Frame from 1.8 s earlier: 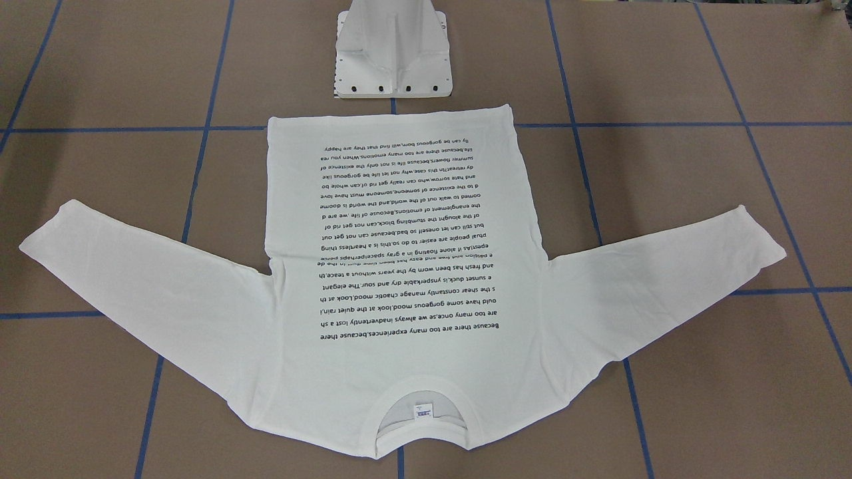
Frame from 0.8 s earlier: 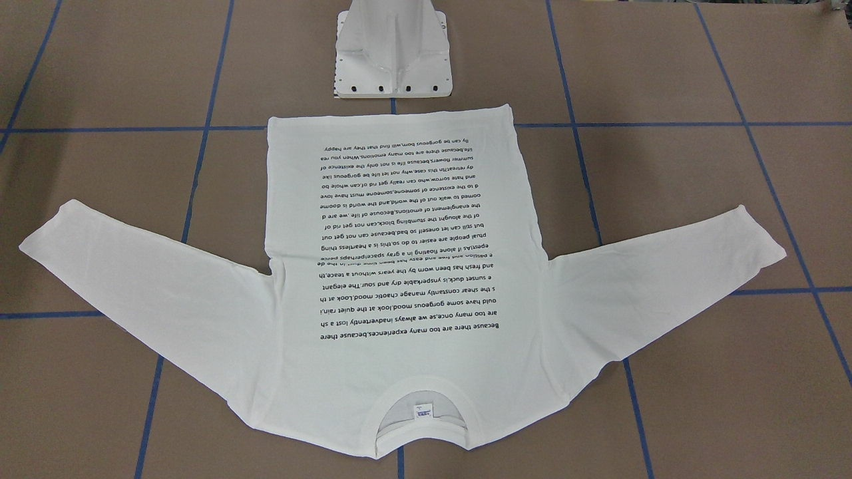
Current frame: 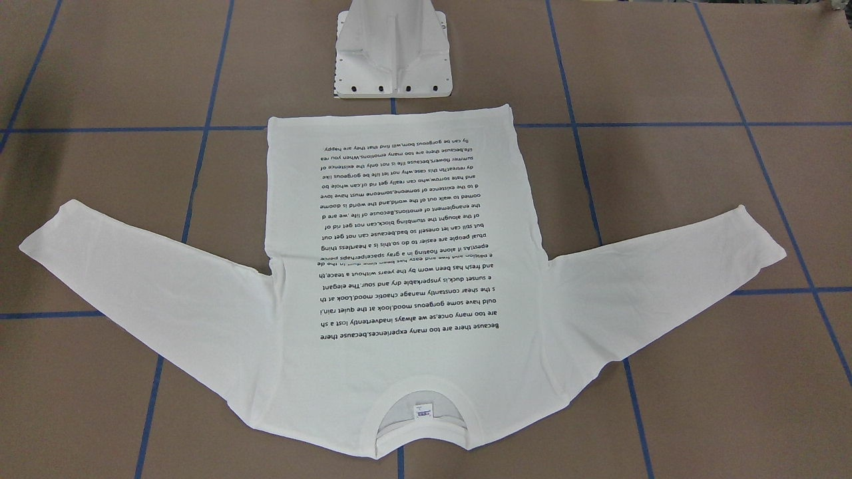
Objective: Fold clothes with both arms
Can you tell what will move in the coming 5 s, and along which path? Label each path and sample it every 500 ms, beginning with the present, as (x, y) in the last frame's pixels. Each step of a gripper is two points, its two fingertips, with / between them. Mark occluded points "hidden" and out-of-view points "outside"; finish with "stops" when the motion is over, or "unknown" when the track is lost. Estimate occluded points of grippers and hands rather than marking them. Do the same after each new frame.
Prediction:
robot's right gripper: outside outside (26, 231)/outside (44, 230)/(1, 237) (46, 233)/(7, 239) (47, 236)/(12, 242) (48, 242)/(19, 246) (48, 242)/(29, 245) (38, 243)/(37, 243) (35, 235)/(34, 236) (88, 246)/(87, 246)

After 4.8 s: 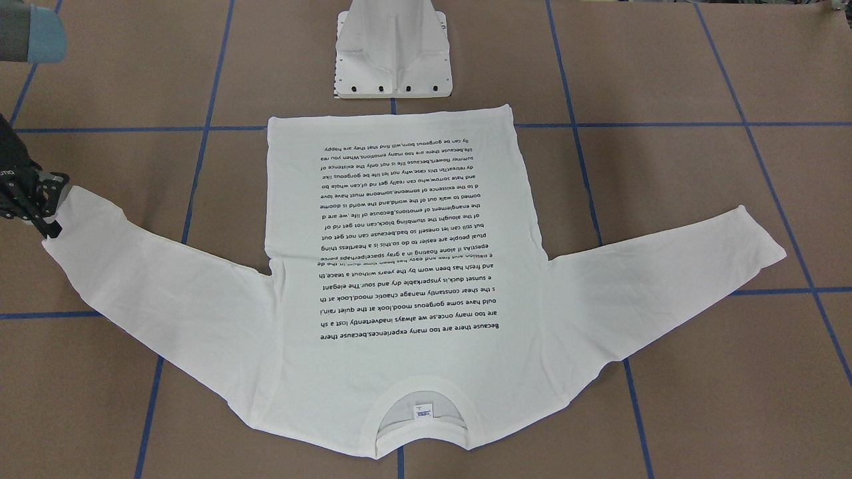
white long-sleeve printed shirt: (406, 286) (425, 287) (441, 287) (448, 286) stops
robot's left gripper: outside outside outside outside outside outside outside outside/(828, 191) (814, 212)/(767, 195) (780, 216)/(736, 198) (761, 216)/(724, 201)
robot's right gripper: (56, 235)/(55, 235) (182, 252)/(180, 252) (389, 278)/(388, 278) (494, 266)/(493, 266) (511, 251)/(509, 252) (539, 249)/(494, 248) (466, 282)/(403, 280) (274, 284)/(204, 293) (165, 264)/(90, 278) (154, 262)/(80, 276) (150, 264)/(76, 276)

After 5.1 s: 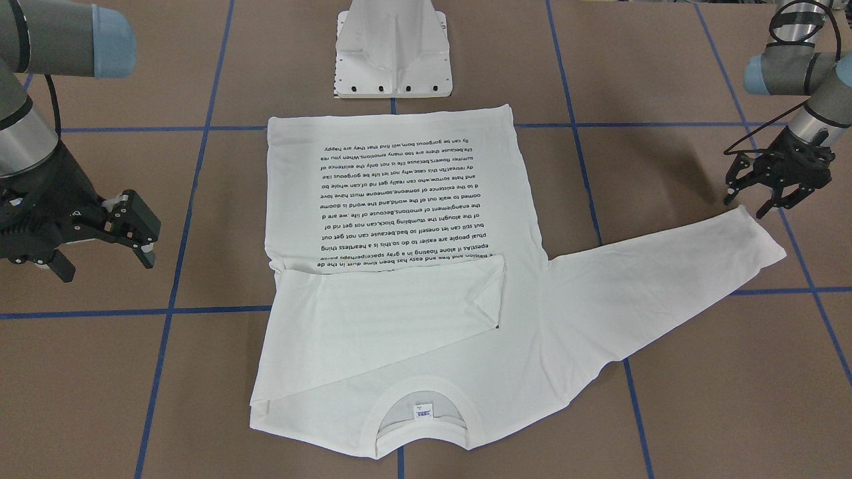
white long-sleeve printed shirt: (450, 286) (450, 286) (449, 286) (446, 287) (442, 287) (431, 288) (419, 288) (414, 287) stops
robot's left gripper: (759, 216)/(725, 202) (753, 217)/(730, 208) (740, 214)/(740, 214) (732, 218)/(732, 218) (722, 258)/(721, 258) (672, 304)/(672, 304) (550, 299)/(550, 299) (405, 250)/(404, 250) (349, 217)/(348, 217) (349, 212)/(334, 205) (429, 231)/(385, 210)
robot's right gripper: (150, 264)/(76, 277) (149, 265)/(74, 277) (149, 265)/(75, 277) (150, 264)/(76, 276) (149, 264)/(75, 277) (149, 265)/(75, 277) (148, 266)/(74, 278) (148, 267)/(74, 278) (147, 267)/(73, 278) (147, 266)/(73, 277) (192, 261)/(123, 270)

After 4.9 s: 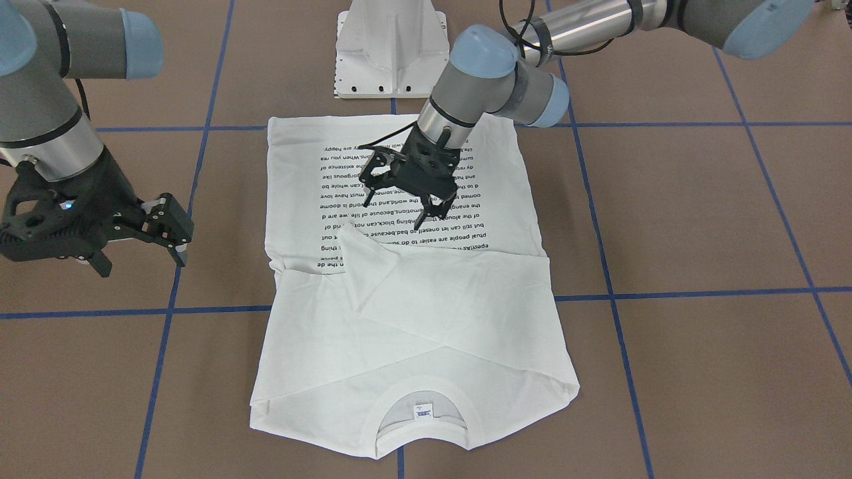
robot's left gripper: (414, 228)/(372, 208) (552, 268)/(501, 243) (655, 286)/(600, 258) stops
robot's right gripper: (182, 262)/(112, 272) (288, 250)/(227, 255) (382, 256)/(330, 255) (408, 260)/(364, 256) (409, 262)/(366, 258) (404, 262)/(365, 259) (401, 261)/(366, 259) (384, 265)/(379, 265) (341, 270)/(340, 270) (308, 271)/(307, 271) (304, 278)/(294, 278)

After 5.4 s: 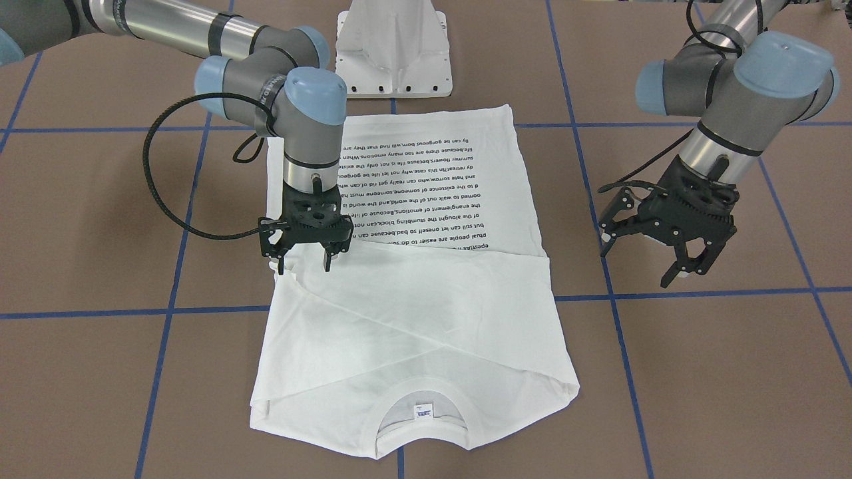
robot's left gripper: (659, 283)/(604, 255) (623, 220)/(572, 196) (555, 131)/(512, 113) (524, 112)/(486, 106) (522, 122)/(488, 120) (520, 122)/(489, 120) (515, 116)/(487, 114) (513, 113)/(486, 111) (509, 114)/(489, 112) (498, 112)/(496, 112) (490, 102)/(489, 102)
robot's right gripper: (322, 270)/(284, 272) (318, 211)/(264, 214) (303, 146)/(253, 149) (298, 129)/(250, 130) (298, 129)/(251, 130) (298, 129)/(251, 130) (299, 129)/(251, 130) (298, 130)/(251, 131) (298, 130)/(251, 131) (297, 131)/(250, 131) (277, 131)/(231, 133)

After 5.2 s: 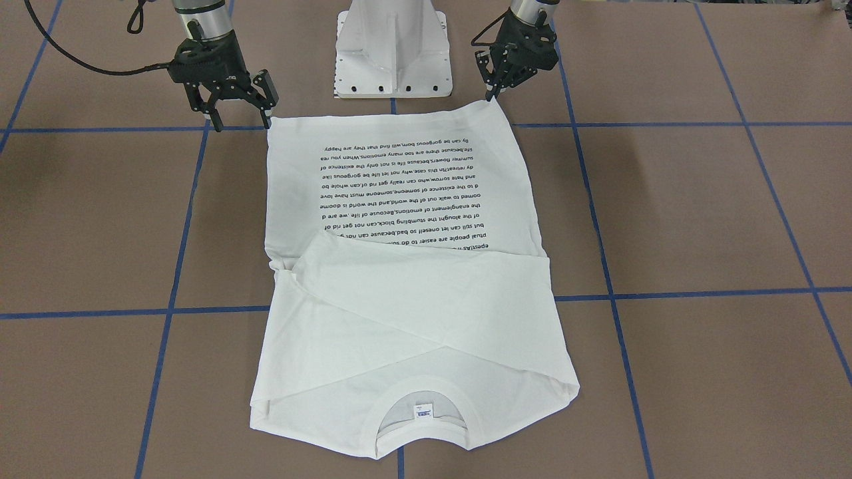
white long-sleeve printed shirt: (409, 285) (409, 284) (409, 284) (409, 283) (409, 283) (405, 276) (400, 264) (394, 247) (386, 224) (388, 242) (393, 273)
robot's left gripper: (490, 102)/(489, 101) (490, 104)/(489, 104) (489, 102)/(488, 102) (489, 102)/(488, 102) (490, 102)/(489, 102) (491, 103)/(489, 102) (491, 101)/(489, 101) (495, 42)/(493, 41) (500, 43)/(499, 43) (537, 128)/(535, 128) (556, 197)/(554, 197)
robot's right gripper: (268, 129)/(223, 132) (279, 127)/(241, 129) (291, 129)/(260, 131) (293, 123)/(266, 126) (290, 124)/(265, 126) (284, 125)/(275, 126) (276, 112)/(274, 112) (244, 48)/(242, 48) (222, 52)/(220, 52) (207, 132)/(205, 131) (225, 224)/(222, 223)

